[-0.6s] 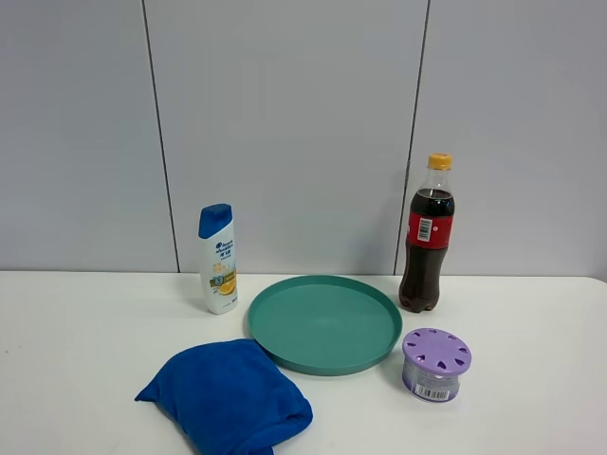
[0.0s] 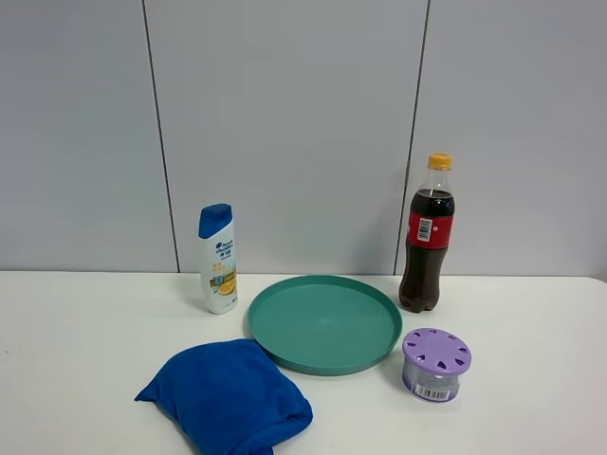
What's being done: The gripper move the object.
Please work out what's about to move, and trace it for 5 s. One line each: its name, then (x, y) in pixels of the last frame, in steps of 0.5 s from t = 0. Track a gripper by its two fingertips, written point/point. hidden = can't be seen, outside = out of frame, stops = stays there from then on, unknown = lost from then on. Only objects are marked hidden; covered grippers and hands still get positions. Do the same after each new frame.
air freshener jar with purple lid: (435, 365) (435, 365) (435, 365) (435, 365) (435, 365) (435, 365) (435, 365) (435, 365) (432, 368) (390, 274) (249, 204)
black robot gripper: outside outside outside (585, 282)/(605, 251) (474, 312)/(546, 280) (429, 347)/(492, 312) (413, 382)/(472, 342) (399, 388)/(460, 350) (405, 390)/(452, 355) (355, 289)/(412, 264) (215, 223)/(273, 193)

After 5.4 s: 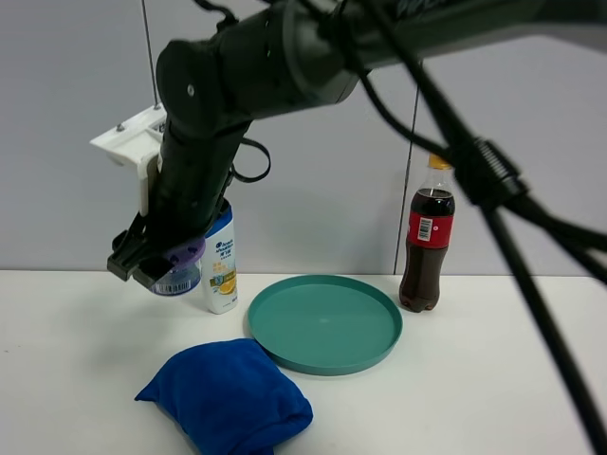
air freshener jar with purple lid: (175, 264) (162, 309) (173, 325) stops
black robot gripper: (152, 282)/(196, 253) (146, 336)/(178, 300) (165, 354)/(187, 316) (164, 352)/(188, 314) (189, 307)/(223, 267) (235, 227)/(285, 186) (310, 165)/(376, 126) outside outside outside outside

